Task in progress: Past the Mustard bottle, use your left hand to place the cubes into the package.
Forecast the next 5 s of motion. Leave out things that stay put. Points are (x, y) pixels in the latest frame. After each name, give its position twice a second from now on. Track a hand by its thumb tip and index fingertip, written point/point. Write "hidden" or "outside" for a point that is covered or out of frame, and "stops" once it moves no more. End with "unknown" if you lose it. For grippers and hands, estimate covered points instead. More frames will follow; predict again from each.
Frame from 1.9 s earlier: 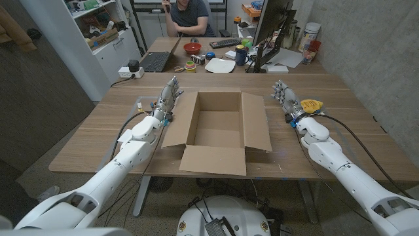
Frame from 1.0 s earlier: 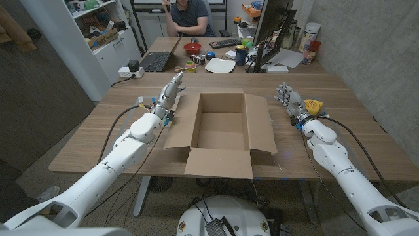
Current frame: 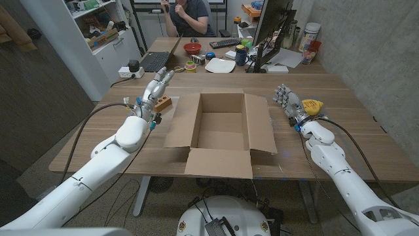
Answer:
left robot hand: (174, 72)/(165, 68) (170, 71)/(159, 62) (171, 73)/(158, 58) (169, 80)/(156, 60) (168, 86)/(154, 63) (160, 89)/(144, 64) (153, 91)/(135, 66) (149, 97)/(130, 74) (147, 104)/(128, 83) (147, 112)/(127, 92) (146, 119)/(127, 100)

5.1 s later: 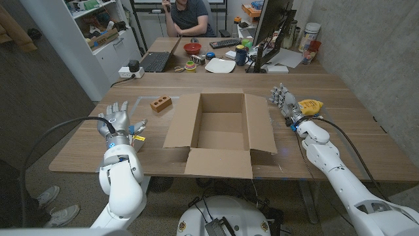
left robot hand: (146, 121)/(126, 102) (144, 125)/(125, 107) (145, 130)/(129, 113) (151, 133)/(136, 117) (155, 135)/(140, 120) (152, 138)/(140, 125) (146, 141)/(138, 129) (143, 142)/(136, 133) (142, 141)/(135, 133) (141, 137)/(133, 127) (139, 130)/(130, 120)
right robot hand: (281, 83)/(274, 87) (283, 83)/(275, 87) (283, 83)/(276, 87) (283, 82)/(276, 86) (286, 81)/(278, 85) (289, 80)/(281, 85) stops

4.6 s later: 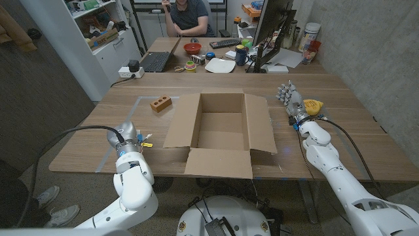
white cube: hidden hidden (123, 119) (122, 115) (122, 110) (123, 106) (126, 102) (130, 99) (135, 95) (141, 93) (148, 91)
left robot hand: (141, 136)/(133, 126) (139, 129)/(129, 119) (137, 123)/(125, 112) (135, 115)/(122, 105) (134, 108)/(122, 98) (135, 103)/(123, 94) (139, 99)/(125, 90) (143, 95)/(129, 87) (148, 91)/(134, 83) (154, 88)/(140, 80) (162, 87)/(149, 79)
right robot hand: (289, 81)/(282, 85) (290, 81)/(282, 85) (290, 81)/(282, 85) (291, 81)/(283, 85) (292, 81)/(284, 85) (293, 81)/(284, 85) (294, 81)/(286, 85) (295, 82)/(287, 86) (296, 82)/(288, 86) (297, 82)/(289, 86) (299, 83)/(291, 87)

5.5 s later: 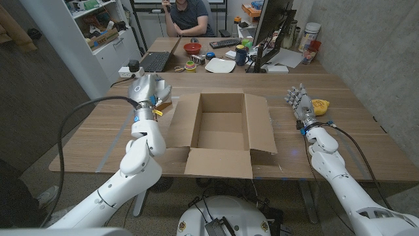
white cube: (158, 90) (165, 90) (172, 90) (179, 90) (185, 91) (191, 93) (197, 94) (201, 96) (206, 98) (210, 100) (214, 103)
left robot hand: (171, 86)/(160, 77) (178, 87)/(168, 77) (185, 86)/(174, 77) (191, 86)/(181, 76) (197, 88)/(188, 78) (203, 89)/(194, 79) (208, 91)/(200, 81) (211, 93)/(205, 83) (215, 95)/(210, 85) (219, 97)/(215, 87) (224, 101)/(220, 90)
right robot hand: (301, 84)/(292, 87) (302, 84)/(293, 87) (302, 84)/(293, 88) (302, 85)/(294, 88) (305, 79)/(296, 82) (308, 74)/(299, 76) (311, 69)/(301, 70) (310, 64)/(300, 65) stops

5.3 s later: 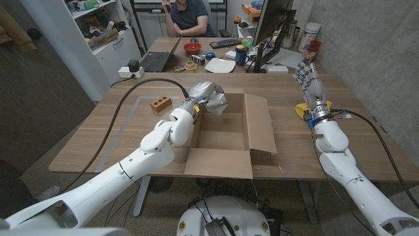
white cube: (217, 105) (217, 109) (217, 111) (217, 114) (218, 117) (219, 120) (219, 122) (220, 124) (220, 125) stops
left robot hand: (227, 104)/(223, 92) (227, 107)/(224, 96) (227, 110)/(226, 98) (227, 113)/(227, 102) (227, 117)/(228, 105) (228, 121)/(230, 109) (229, 124)/(231, 112) (229, 127)/(232, 115) (230, 129)/(233, 117) (231, 132)/(235, 120) (232, 136)/(236, 123)
right robot hand: (312, 64)/(301, 64) (313, 65)/(300, 65) (312, 67)/(300, 67) (312, 69)/(301, 69) (312, 69)/(301, 69) (313, 69)/(302, 69) (314, 70)/(303, 69) (315, 71)/(304, 69) stops

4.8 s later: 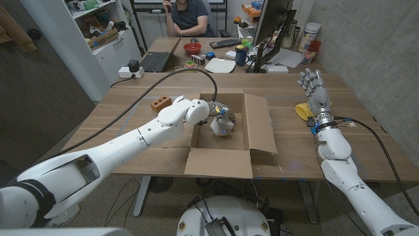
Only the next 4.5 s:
left robot hand: (231, 134)/(236, 122) (232, 138)/(236, 123) (233, 136)/(237, 120) (233, 134)/(238, 117) (233, 131)/(238, 115) (234, 127)/(238, 110) (234, 124)/(239, 106) (235, 121)/(239, 102) (235, 116)/(240, 97) (236, 112)/(241, 92)

